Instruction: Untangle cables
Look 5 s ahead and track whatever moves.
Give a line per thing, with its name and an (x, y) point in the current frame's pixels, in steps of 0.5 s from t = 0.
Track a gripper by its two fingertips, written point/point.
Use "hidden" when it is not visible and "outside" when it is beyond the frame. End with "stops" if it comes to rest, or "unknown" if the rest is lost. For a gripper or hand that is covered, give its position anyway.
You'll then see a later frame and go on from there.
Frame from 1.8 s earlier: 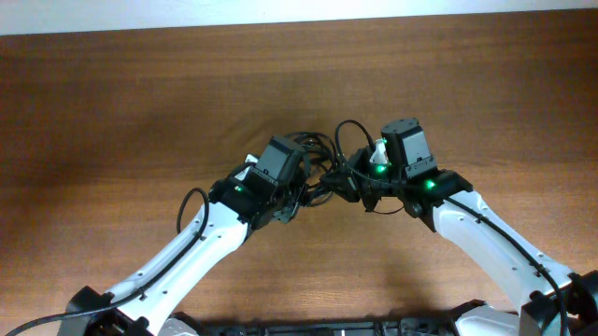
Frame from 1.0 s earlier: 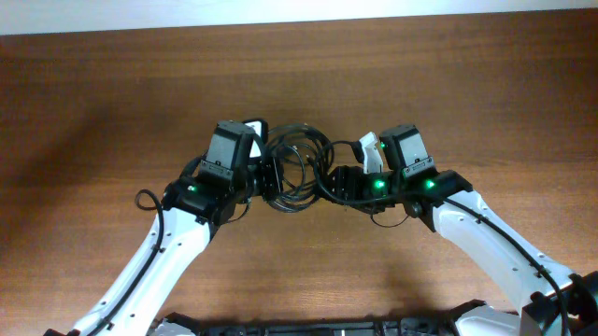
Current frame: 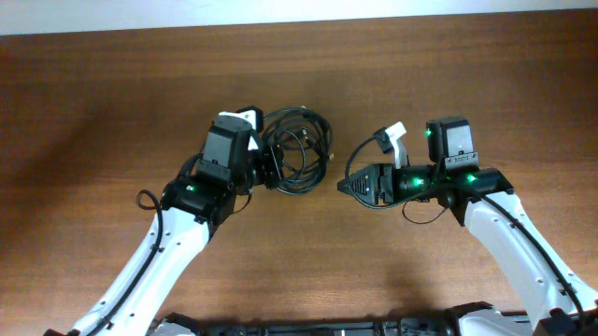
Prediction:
short black cable: (294, 149) (292, 154) (304, 176) (313, 185) (319, 185) (325, 187) (335, 193) (339, 196) (339, 196) (335, 192) (331, 189)
thick black cable: (297, 152) (295, 157) (307, 179) (316, 189) (321, 190) (328, 192) (338, 198) (342, 201) (342, 201) (340, 197) (339, 195)
thin black cable: (302, 149) (300, 154) (311, 177) (320, 186) (326, 186) (333, 187) (342, 194) (346, 197) (346, 197) (345, 193) (344, 191)
robot's left gripper: (277, 152)/(278, 152) (279, 162)/(280, 161) (296, 171)/(297, 171) (308, 178)/(310, 178) (313, 177)/(315, 177) (326, 187)/(328, 187) (324, 209)/(333, 212) (301, 188)/(319, 190) (300, 194)/(322, 206) (313, 195)/(313, 195) (311, 180)/(311, 180)
robot's right gripper: (340, 186)/(353, 186) (339, 179)/(353, 183) (317, 172)/(326, 173) (354, 169)/(373, 171) (352, 171)/(373, 173) (342, 161)/(363, 160) (368, 169)/(392, 172) (374, 170)/(394, 177) (368, 182)/(386, 189) (349, 191)/(365, 195) (320, 209)/(338, 198)

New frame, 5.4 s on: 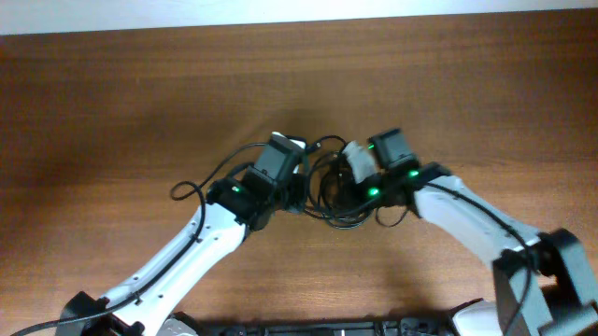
short black cable: (327, 187) (282, 174) (220, 161) (177, 148) (164, 133) (156, 125) (167, 135) (179, 142) (159, 124) (98, 71) (79, 101)
thick black cable: (338, 193) (310, 182) (349, 183) (373, 183) stops
thin black cable: (344, 189) (336, 182) (388, 183) (415, 183) (405, 182) (393, 180) (388, 177) stops
robot's left gripper: (293, 183)/(293, 183) (225, 158)/(225, 158) (142, 127)/(142, 127) (64, 125)/(64, 125) (100, 95)/(100, 95) (110, 106)/(110, 106) (138, 125)/(138, 125) (146, 132)/(146, 132) (115, 102)/(115, 102) (52, 52)/(52, 52) (29, 69)/(29, 69)
robot's right gripper: (337, 198)/(337, 198) (389, 181)/(389, 181) (480, 195)/(480, 195) (505, 207)/(505, 207) (474, 183)/(502, 216) (398, 173)/(420, 196) (356, 170)/(375, 178) (358, 169)/(380, 177) stops

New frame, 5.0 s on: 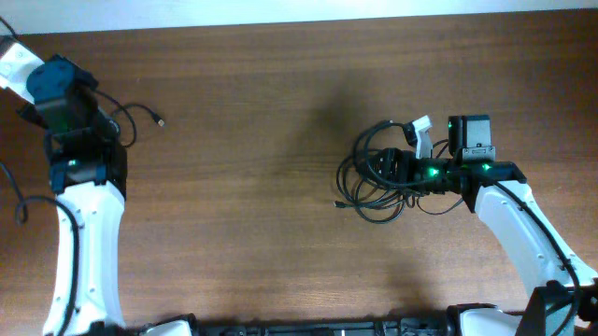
short black cable: (79, 101) (56, 107) (61, 117) (65, 122) (71, 124) stops
thick black cable: (373, 183) (373, 183) (373, 183) (373, 183) (373, 183) (373, 183) (371, 184) (369, 186) (374, 196) (377, 198) (369, 187)
thin black cable: (385, 176) (385, 176) (385, 176) (385, 176) (385, 176) (385, 176) (384, 177) (383, 177) (394, 182) (400, 167) (391, 144)
robot's left gripper: (29, 69)/(29, 69) outside (68, 123)/(76, 115) (68, 110)/(108, 78) (184, 113)/(227, 101) (251, 130)/(295, 131) (253, 134)/(297, 136) (253, 134)/(297, 136) (289, 151)/(322, 155) (307, 166)/(339, 172) (222, 154)/(256, 144)
robot's right gripper: (358, 168)/(381, 176) (358, 168)/(381, 176) (358, 168)/(381, 176) (358, 168)/(381, 176) (358, 168)/(381, 176) (358, 169)/(381, 177) (357, 146)/(375, 155) (338, 162)/(360, 170) (396, 193)/(435, 200) (360, 146)/(394, 147) (291, 101)/(327, 86)

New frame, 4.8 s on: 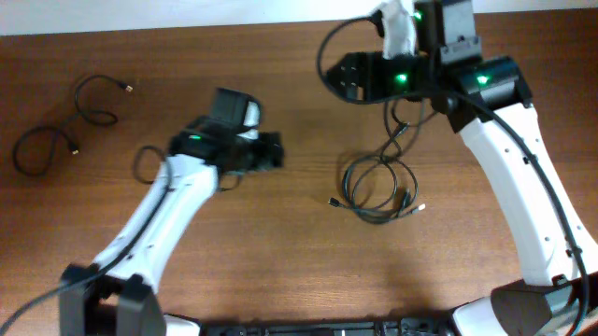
thick black cable: (377, 192) (355, 180) (360, 175) (368, 170) (369, 169) (369, 169) (369, 169) (369, 169) (309, 155) (289, 149) (282, 147)
thin black cable: (400, 140) (378, 149) (388, 145) (411, 154) (435, 170) (441, 173) (441, 173) (440, 173) (363, 186) (340, 187) (335, 184)
robot's left gripper: (252, 157)/(285, 153) (216, 156)/(255, 144) (215, 157)/(256, 143) (215, 157)/(256, 143) (233, 153)/(274, 142) (300, 171)/(336, 164) (317, 181)/(341, 170) (332, 167)/(335, 166) (277, 144)/(277, 144) (249, 114)/(249, 114) (248, 108)/(248, 108)
robot's right gripper: (326, 76)/(362, 72) (322, 139)/(367, 127) (391, 142)/(445, 135) (426, 111)/(481, 108) (387, 125)/(439, 126) (448, 119)/(500, 139) (442, 138)/(493, 156) (441, 143)/(491, 160) (436, 142)/(486, 160) (362, 150)/(402, 160) (291, 182)/(316, 178)

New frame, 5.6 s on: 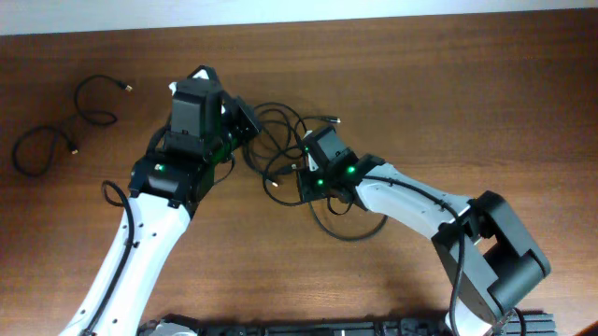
thick black cable: (274, 145) (296, 152) (281, 151) (248, 175) (243, 184) (294, 205) (316, 208) (316, 208) (317, 208) (321, 208) (324, 209)
thin black cable: (329, 181) (407, 165) (434, 170) (462, 186) (462, 186) (447, 194) (444, 194) (444, 194) (445, 189) (451, 170) (448, 168)
robot's left gripper: (247, 113)/(248, 112) (206, 125)/(207, 124) (139, 129)/(140, 128) (41, 152)/(42, 151) (11, 172)/(12, 171) (143, 137)/(143, 136) (204, 149)/(205, 149) (204, 150)/(205, 148) (204, 151)/(206, 148) (203, 152)/(206, 148) (199, 157)/(211, 143)
robot's right gripper: (306, 184)/(306, 184) (436, 155)/(436, 155) (505, 175)/(505, 175) (530, 193)/(530, 193) (524, 191)/(525, 193) (390, 138)/(396, 140) (376, 156)/(390, 159) (378, 149)/(410, 159) (399, 152)/(399, 153) (432, 92)/(432, 92) (411, 128)/(455, 136)

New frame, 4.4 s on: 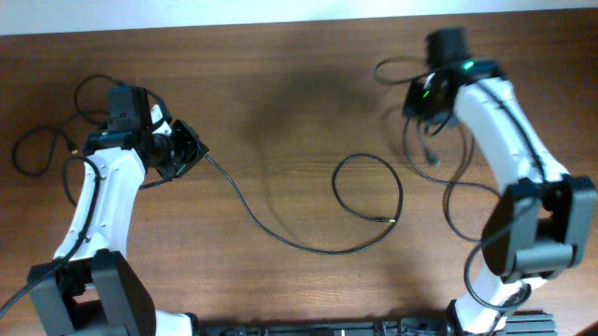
thick black cable: (320, 208) (324, 209) (324, 209) (324, 209) (324, 209) (309, 202) (291, 198) (269, 201) (269, 201) (271, 201) (277, 196)
thin black cable: (451, 171) (448, 168) (445, 166) (441, 164) stops
robot's left gripper: (203, 152)/(206, 148) (199, 157)/(211, 143) (239, 164)/(264, 148) (290, 172)/(320, 164) (351, 183)/(351, 183) (327, 189)/(327, 189) (264, 184)/(264, 184) (216, 169)/(230, 162) (208, 197)/(232, 189) (227, 226)/(248, 214) (230, 192)/(230, 192)
robot's right gripper: (420, 110)/(420, 110) (419, 113)/(453, 119) (410, 142)/(453, 152) stops

